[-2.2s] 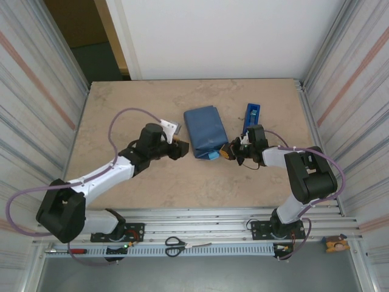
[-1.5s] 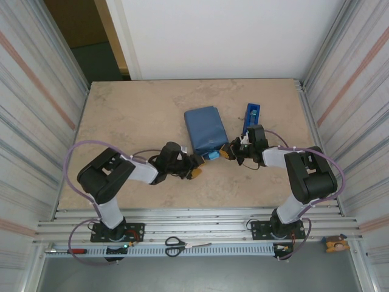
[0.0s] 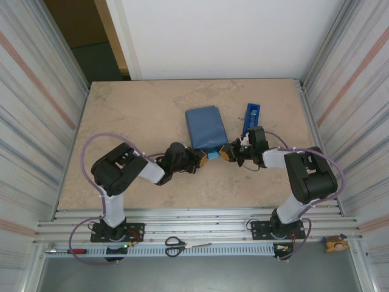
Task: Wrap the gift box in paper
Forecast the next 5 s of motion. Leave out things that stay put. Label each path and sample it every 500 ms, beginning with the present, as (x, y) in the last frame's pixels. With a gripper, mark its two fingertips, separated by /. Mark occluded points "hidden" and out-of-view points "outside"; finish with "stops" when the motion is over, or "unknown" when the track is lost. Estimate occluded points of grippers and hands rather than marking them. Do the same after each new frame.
robot's left gripper: (206, 157)/(206, 155) (206, 157)/(206, 155) (207, 155)/(207, 153) (205, 160)/(206, 154) (197, 151)/(205, 146) (190, 139)/(202, 157) (199, 142)/(204, 162) (199, 135)/(205, 154) (200, 135)/(207, 151) (200, 135)/(206, 146) (200, 135)/(206, 146)
robot's right gripper: (220, 151)/(220, 152) (224, 156)/(224, 157) (217, 163)/(217, 163) (216, 154)/(216, 155) (216, 152)/(216, 152) (216, 151)/(216, 151) (215, 150)/(216, 150) (215, 150)/(215, 150) (215, 149)/(216, 150) (219, 148)/(219, 148) (247, 141)/(249, 142)

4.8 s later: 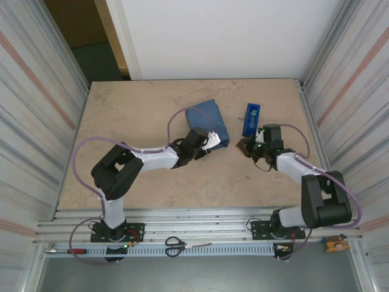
strip of clear tape: (251, 123) (251, 123) (251, 123) (251, 123) (251, 123) (251, 123) (251, 123) (252, 122) (248, 135) stops
robot's right gripper: (236, 144)/(237, 146) (254, 131)/(256, 133) (256, 123)/(258, 126) (253, 119)/(255, 122) (252, 121)/(253, 122) (251, 120)/(253, 122) (253, 121)/(253, 121) (254, 120)/(254, 121) (249, 133)/(249, 133) stops

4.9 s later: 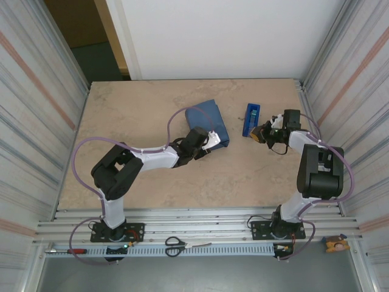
strip of clear tape: (249, 136) (249, 137) (250, 140) (251, 142) (239, 140) (222, 142) (216, 144) stops
robot's right gripper: (250, 133)/(250, 133) (250, 137)/(250, 137) (251, 137)/(251, 137) (256, 145)/(256, 145) (241, 142)/(241, 142) (220, 146)/(220, 146) (215, 144)/(215, 144) (214, 144)/(214, 144) (212, 142)/(215, 144) (214, 140)/(219, 145) (217, 145)/(217, 145)

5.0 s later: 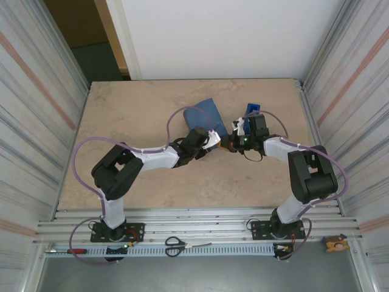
box wrapped in blue paper: (206, 125) (206, 125) (206, 125) (206, 125) (206, 125) (205, 126) (205, 127) (202, 129) (200, 131) stops
strip of clear tape: (215, 143) (215, 143) (215, 143) (215, 143) (215, 143) hidden hidden hidden (201, 149) (201, 150) (198, 153)
robot's left gripper: (201, 136)/(206, 145) (201, 136)/(206, 145) (201, 136)/(206, 145) (201, 136)/(206, 145) (201, 136)/(206, 145) (200, 135)/(207, 150) (199, 128)/(210, 146) (166, 119)/(181, 119) (176, 124)/(189, 118) (183, 129)/(193, 123) (182, 121)/(191, 116)
robot's right gripper: (217, 144)/(217, 144) (212, 144)/(212, 145) (215, 148)/(215, 148) (212, 145)/(212, 145) (216, 147)/(216, 147) (234, 132)/(237, 134) (227, 121)/(235, 126) (211, 126)/(219, 131) (215, 116)/(224, 124) (207, 120)/(214, 126) (208, 116)/(215, 122)

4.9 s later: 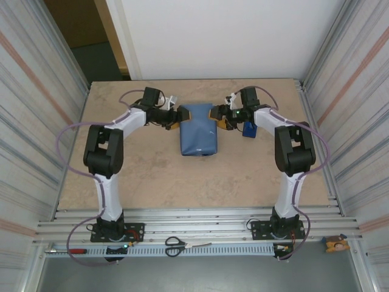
box wrapped in blue paper: (198, 130) (198, 133) (197, 139) (196, 144) stops
robot's left gripper: (182, 124)/(191, 119) (182, 124)/(190, 119) (180, 133)/(189, 129) (178, 143)/(188, 141) (175, 143)/(189, 144) (173, 143)/(187, 144) (175, 142)/(187, 143) (175, 141)/(187, 142) (174, 138)/(190, 140) (175, 141)/(189, 142) (175, 141)/(189, 143)
robot's right gripper: (207, 117)/(214, 123) (208, 120)/(215, 125) (207, 132)/(215, 135) (203, 143)/(213, 142) (202, 143)/(211, 141) (201, 144)/(212, 142) (202, 143)/(216, 141) (200, 141)/(212, 138) (200, 140)/(211, 138) (201, 142)/(213, 140) (206, 142)/(218, 139)

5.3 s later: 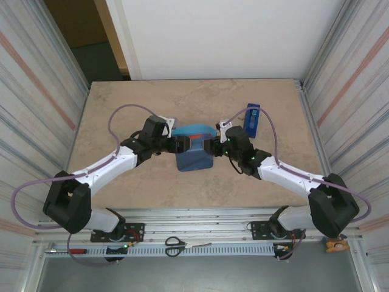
robot's right gripper: (206, 141)/(215, 138) (206, 139)/(213, 137) (209, 137)/(212, 136) (210, 136)/(211, 136) (210, 137)/(215, 136) (213, 137)/(213, 137) (211, 137)/(213, 136) (211, 132)/(211, 132) (211, 129)/(211, 129) (203, 130)/(218, 127) (202, 139)/(215, 136)

